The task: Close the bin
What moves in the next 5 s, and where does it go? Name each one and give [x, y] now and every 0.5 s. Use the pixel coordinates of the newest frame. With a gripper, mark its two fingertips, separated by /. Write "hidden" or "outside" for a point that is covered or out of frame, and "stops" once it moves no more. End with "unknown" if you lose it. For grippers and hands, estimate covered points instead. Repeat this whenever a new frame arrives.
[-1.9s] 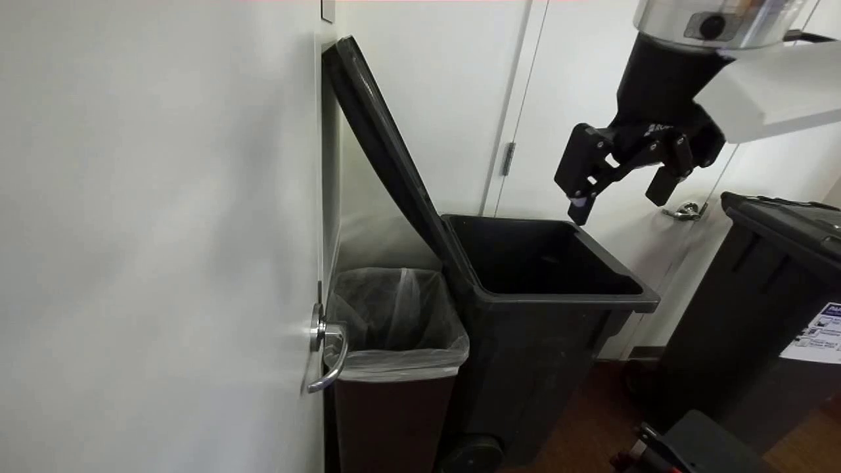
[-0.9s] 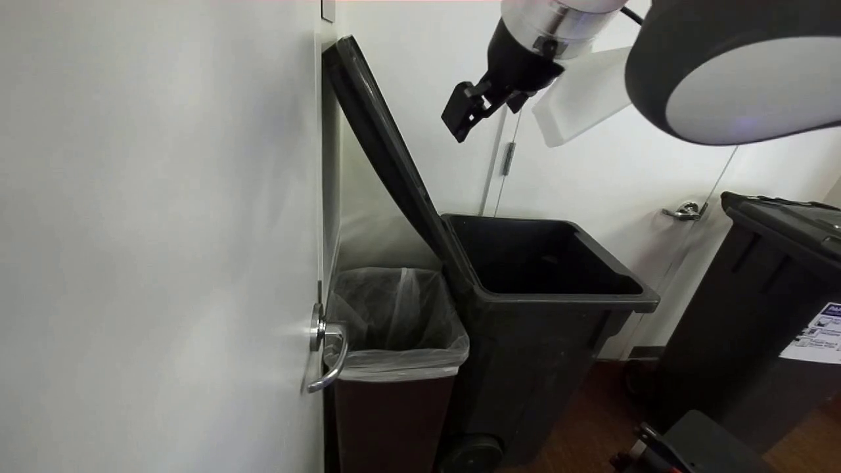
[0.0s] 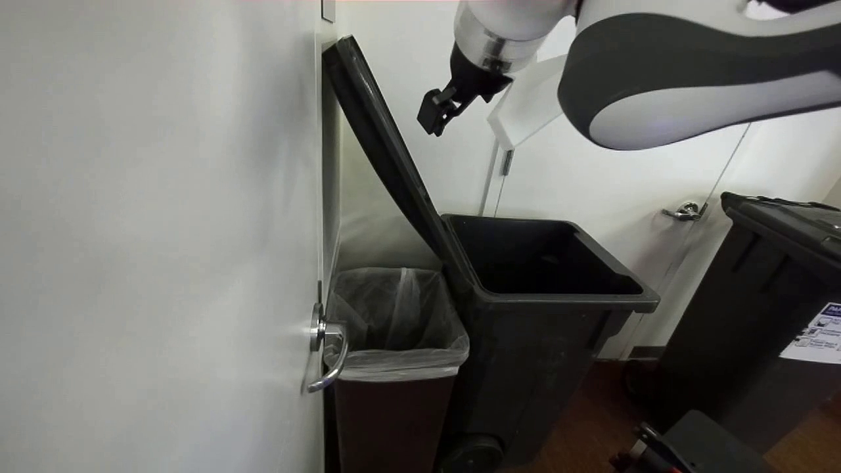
black wheelie bin lid: [393, 156] [393, 156] [393, 156] [393, 156] [393, 156] [393, 156] [394, 156] [396, 155] [398, 154] [414, 150] [444, 143]
gripper: [481, 97]/[436, 129] [433, 98]/[395, 129] [392, 92]/[355, 124] [387, 88]/[350, 117] [386, 94]/[348, 121] [383, 101]/[343, 124] [385, 96]/[346, 119] [381, 100]/[345, 122] [371, 108]/[351, 119] [400, 97]/[378, 104] [451, 84]/[429, 85]

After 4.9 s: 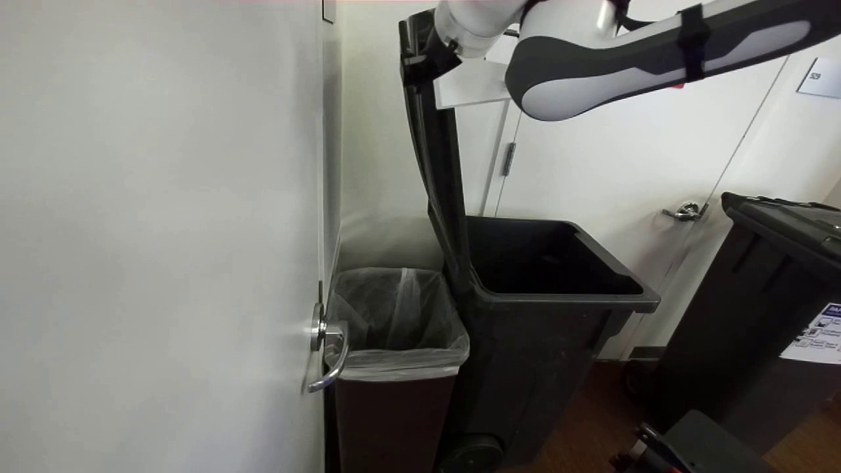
black wheelie bin lid: [438, 143] [462, 142] [480, 143] [486, 145] [499, 152] [519, 167] [528, 183] [533, 193] [536, 205] [539, 218] [540, 229]
gripper: [438, 86]/[416, 89] [481, 83]/[460, 81] [517, 87]/[498, 82] [521, 87]/[502, 81] [546, 93]/[530, 84] [587, 117]/[574, 105] [613, 145]/[602, 130] [620, 157]/[610, 142] [626, 166]/[617, 150] [634, 199]/[628, 183] [634, 227]/[631, 211]

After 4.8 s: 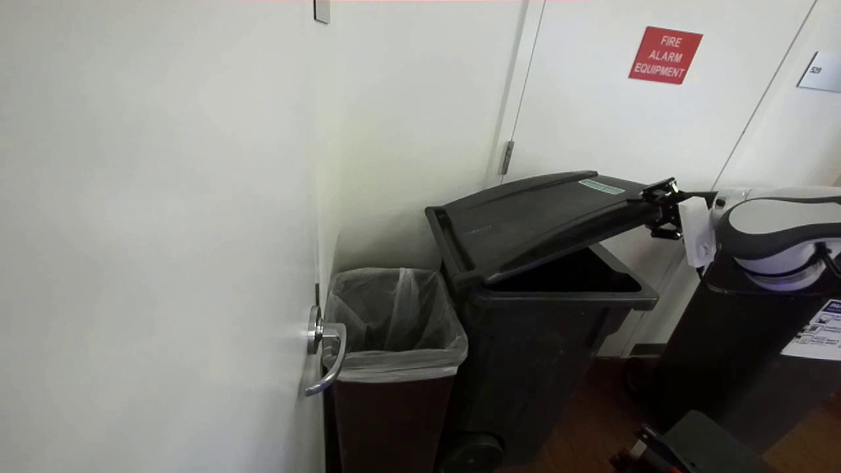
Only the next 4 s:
black wheelie bin lid: [540, 226] [540, 234] [540, 238] [539, 245] [538, 248] stops
gripper: [635, 216]/[631, 200] [634, 232]/[632, 216] [634, 239]/[632, 223] [630, 257]/[629, 242] [629, 271]/[627, 250] [642, 304]/[630, 272] [653, 289]/[632, 259] [651, 262]/[621, 241] [668, 246]/[634, 232]

